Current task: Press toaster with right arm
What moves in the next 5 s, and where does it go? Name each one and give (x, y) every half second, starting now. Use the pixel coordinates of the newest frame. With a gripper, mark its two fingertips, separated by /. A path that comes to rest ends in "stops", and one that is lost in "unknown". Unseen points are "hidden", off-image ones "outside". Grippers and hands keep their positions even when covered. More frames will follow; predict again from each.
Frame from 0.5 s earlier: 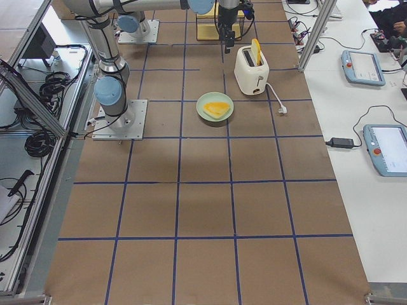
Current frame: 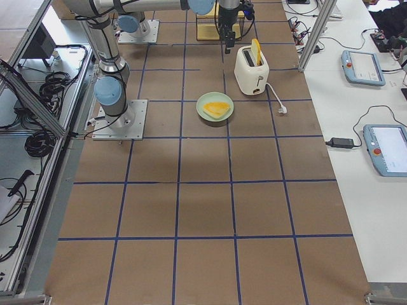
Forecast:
black robot gripper: (228, 53)/(222, 41) (241, 59)/(235, 47) (254, 65)/(247, 53) (262, 67)/(256, 61) (262, 70)/(257, 65) (262, 73)/(258, 68) (263, 75)/(259, 72) (262, 80)/(259, 76) (262, 85)/(259, 81) (266, 85)/(263, 79) (277, 79)/(270, 69)

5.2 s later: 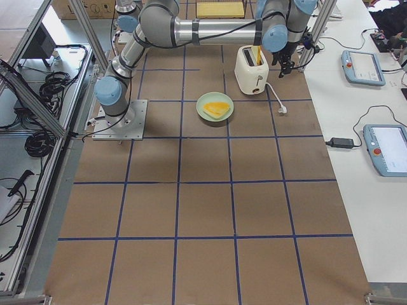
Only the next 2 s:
black robot gripper: (281, 77)/(273, 65) (270, 51)/(260, 39) (255, 45)/(246, 33) (240, 51)/(232, 38) (224, 56)/(217, 43)

